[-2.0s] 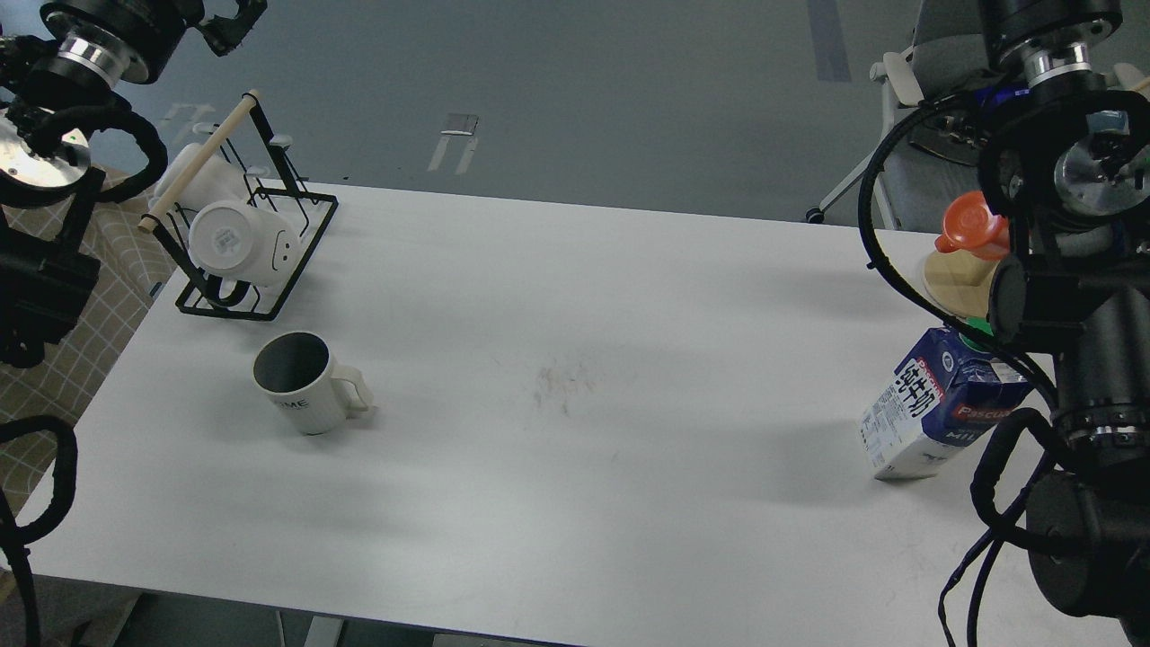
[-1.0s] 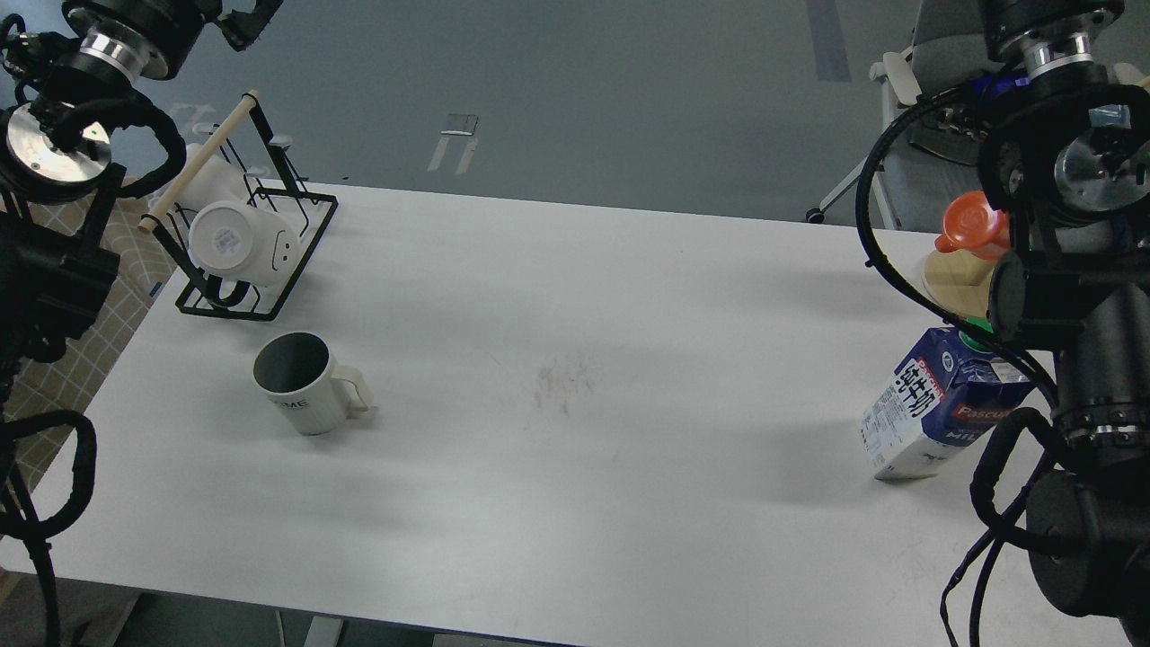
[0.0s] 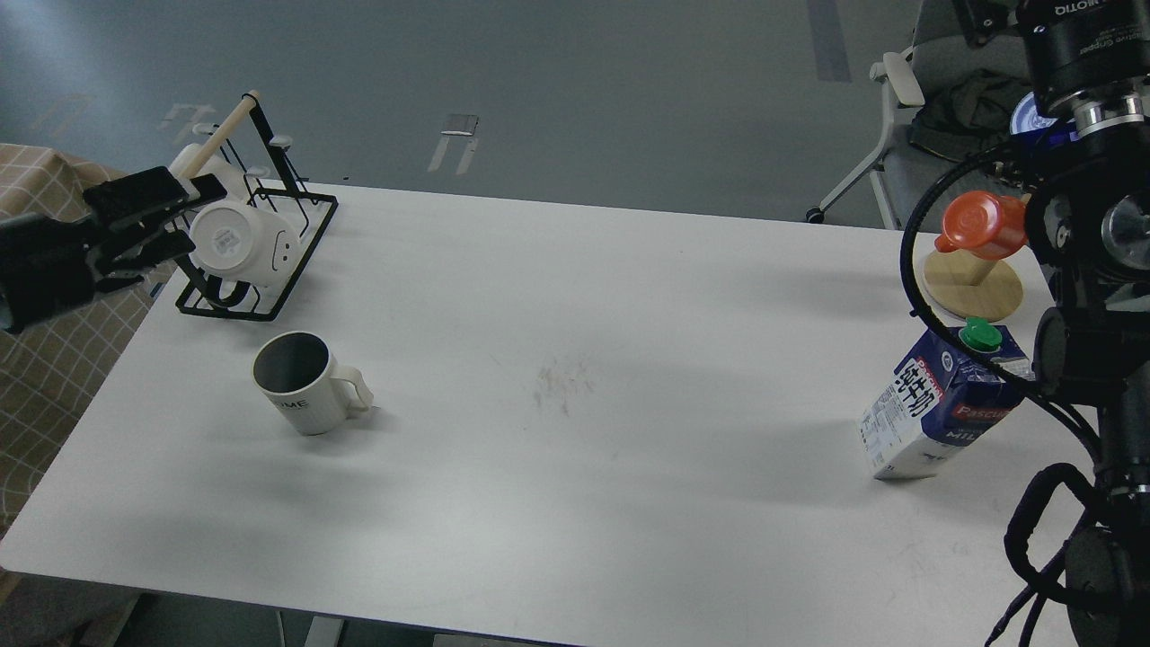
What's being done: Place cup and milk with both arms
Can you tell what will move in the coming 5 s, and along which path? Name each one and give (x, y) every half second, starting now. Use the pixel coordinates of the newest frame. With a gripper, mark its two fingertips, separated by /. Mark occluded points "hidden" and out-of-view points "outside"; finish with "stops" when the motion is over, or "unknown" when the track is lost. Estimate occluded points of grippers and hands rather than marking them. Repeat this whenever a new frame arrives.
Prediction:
white mug with dark interior: (307, 383) (307, 383) (307, 383) (308, 383) (316, 377) (373, 340) (530, 371) (591, 396) (612, 406) stops
left gripper: (219, 185)/(189, 241) (198, 165)/(174, 185) (280, 355)/(230, 333) (287, 372)/(244, 346) (287, 357)/(267, 344) (332, 315)/(325, 303) (494, 344)/(498, 327) (561, 368)/(565, 350) (605, 344)/(583, 317) (614, 156)/(574, 172) (558, 0)/(532, 58)
right gripper: outside outside (987, 0)/(1106, 0) (994, 0)/(1111, 0) (997, 0)/(1114, 0) (1013, 4)/(1127, 0) (1057, 4)/(1148, 0) (1066, 10)/(1148, 0) (1076, 13)/(1148, 0) outside outside

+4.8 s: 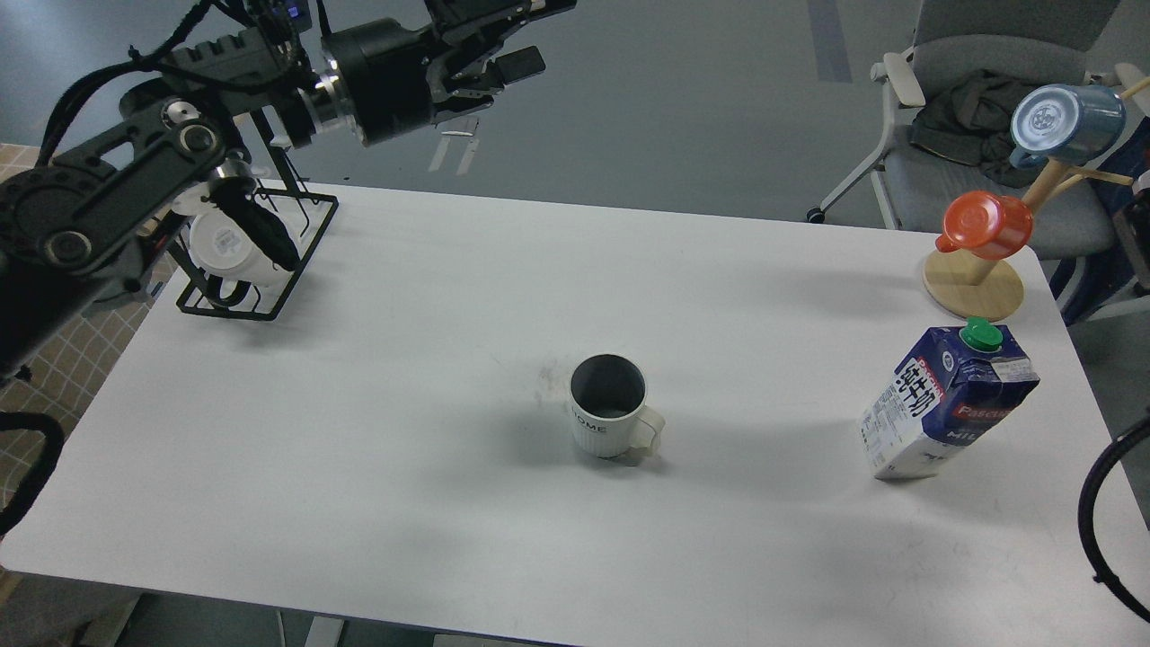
left gripper: (573, 0)/(541, 61) (523, 0)/(511, 53) (474, 0)/(482, 44) (440, 0)/(462, 43) (447, 0)/(465, 48) (446, 0)/(463, 51) (443, 0)/(458, 53) (448, 0)/(459, 57) stops
right gripper: outside outside outside (947, 426)/(1042, 422) (929, 419)/(1026, 408) (925, 412)/(1018, 407) (926, 391)/(1028, 392) (934, 376)/(1039, 374) (936, 376)/(1039, 370) (939, 381)/(1029, 385) (924, 383)/(996, 402)

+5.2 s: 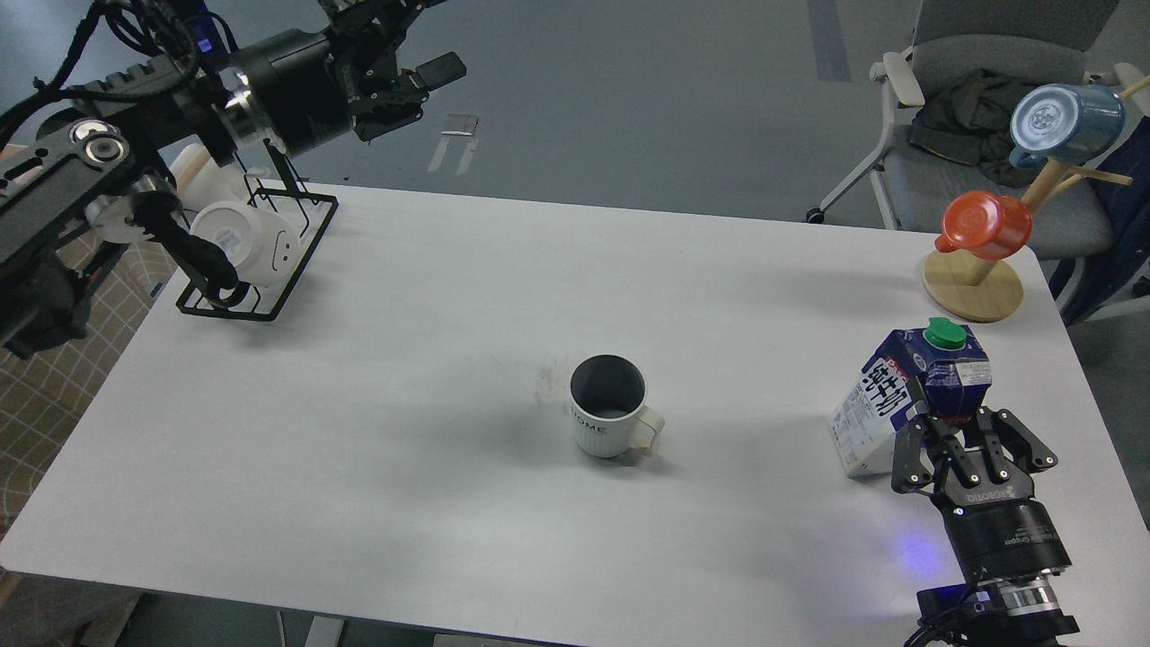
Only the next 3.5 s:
blue and white milk carton: (907, 399) (799, 360) (736, 378) stops
left gripper: (456, 0)/(462, 63) (470, 4)/(464, 83) (464, 5)/(457, 84) (467, 10)/(460, 88) (471, 12)/(463, 91) (466, 4)/(459, 83) (414, 0)/(423, 52) (332, 0)/(356, 14)
right gripper: (915, 383)/(981, 406) (809, 358)/(868, 367) (740, 373)/(798, 373) (718, 377)/(794, 357) (717, 434)/(797, 401) (816, 380)/(906, 358) (874, 218)/(982, 181) (913, 68)/(1042, 9)

